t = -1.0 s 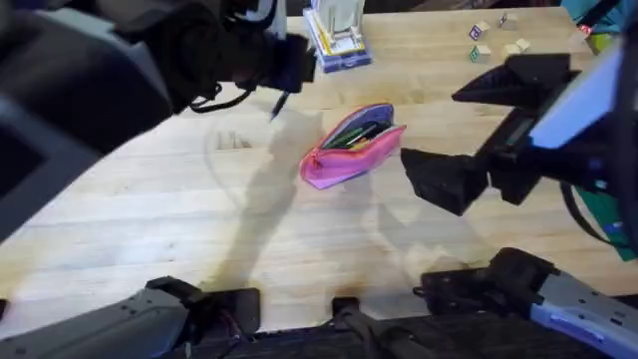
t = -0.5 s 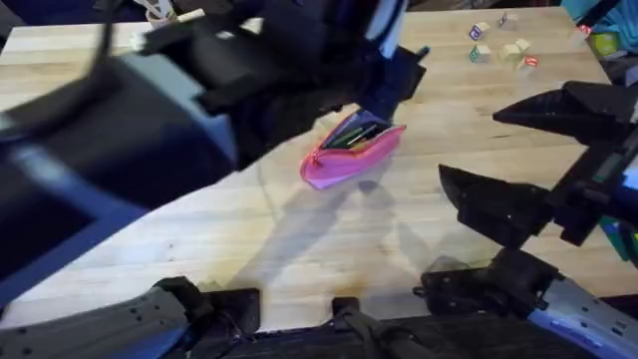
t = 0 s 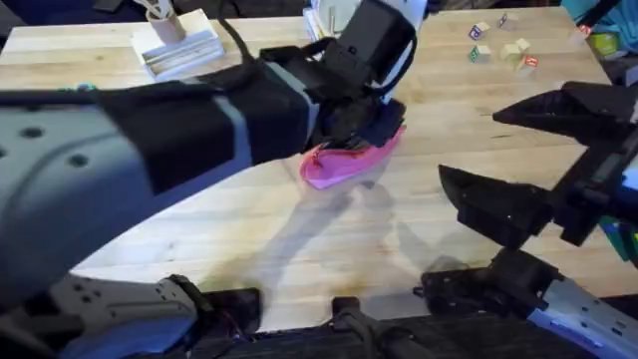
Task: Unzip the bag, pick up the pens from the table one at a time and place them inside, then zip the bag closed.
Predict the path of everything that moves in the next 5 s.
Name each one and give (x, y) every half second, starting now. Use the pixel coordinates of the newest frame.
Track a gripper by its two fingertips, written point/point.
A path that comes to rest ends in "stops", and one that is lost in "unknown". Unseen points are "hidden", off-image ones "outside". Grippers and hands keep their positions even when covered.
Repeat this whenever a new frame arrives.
robot's left gripper: (387, 117)/(388, 117) (361, 127)/(375, 135) (325, 77)/(379, 100) (246, 99)/(300, 128) (225, 101)/(276, 135) (232, 101)/(266, 149) (238, 100)/(258, 152) (265, 122)/(270, 165) (270, 132)/(272, 171) stops
robot's right gripper: (442, 163)/(496, 114) (442, 163)/(496, 114) (442, 163)/(496, 114) (442, 163)/(496, 114) (439, 167)/(490, 118) (413, 170)/(453, 141) (356, 151)/(399, 142) (309, 169)/(353, 166) (288, 164)/(333, 162) (297, 156)/(319, 156) (309, 155)/(309, 155)

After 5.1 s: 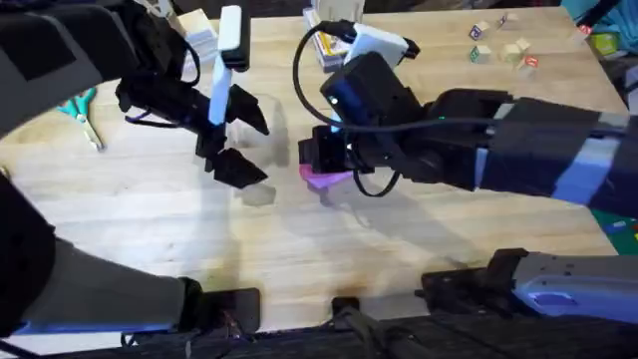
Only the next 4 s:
robot's left gripper: (270, 131)/(271, 170) (295, 120)/(295, 162) (310, 120)/(308, 161) (316, 139)/(316, 140) (316, 139)/(316, 139) (320, 139)/(320, 140) (322, 140)/(322, 140) (316, 142)/(316, 142) (319, 121)/(317, 162)
robot's right gripper: (309, 154)/(309, 154) (308, 136)/(308, 136) (307, 133)/(307, 133) (307, 132)/(307, 132) (349, 115)/(349, 115) (417, 105)/(417, 105) (419, 119)/(420, 119) (441, 79)/(484, 99) (459, 97)/(510, 108)

